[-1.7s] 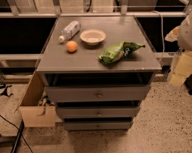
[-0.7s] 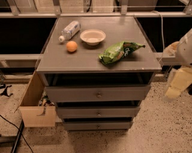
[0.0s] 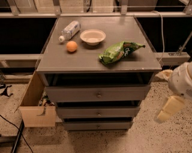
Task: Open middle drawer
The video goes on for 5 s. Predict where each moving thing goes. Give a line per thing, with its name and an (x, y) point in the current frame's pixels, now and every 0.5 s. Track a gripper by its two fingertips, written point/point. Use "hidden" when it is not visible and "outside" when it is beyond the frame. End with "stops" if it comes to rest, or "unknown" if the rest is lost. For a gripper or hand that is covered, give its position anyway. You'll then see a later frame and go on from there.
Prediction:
robot gripper: (156, 76)/(157, 120) (150, 91)/(151, 134) (145, 106)/(144, 147) (143, 110)/(142, 150) (138, 116)/(139, 152) (136, 116)/(137, 152) (138, 117)/(138, 152) (133, 114)/(133, 151) (130, 111)/(130, 146) (126, 107)/(125, 140) (124, 105)/(122, 136)

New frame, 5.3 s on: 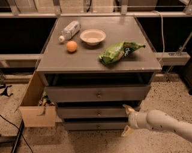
robot gripper: (123, 105)/(121, 136) (121, 104)/(119, 134) (119, 103)/(118, 132) (118, 102)/(117, 130) (117, 101)/(116, 129) (118, 101)/(116, 129) (118, 101)/(116, 129) (118, 102)/(118, 129) (119, 102)/(119, 130) stops

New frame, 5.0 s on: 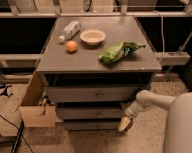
grey drawer with round knob: (98, 112) (98, 112) (98, 113) (98, 114) (98, 114) (98, 115) (98, 116) (98, 116) (98, 117) (98, 117) (99, 118)
robot gripper: (120, 103)/(120, 130) (120, 104)/(120, 131) (121, 105)/(122, 132) (122, 107)/(124, 133) (123, 108)/(126, 135) (123, 110)/(128, 137) (124, 111)/(130, 138) (124, 113)/(131, 139) (125, 114)/(132, 140) (127, 115)/(133, 141) (129, 118)/(136, 143)

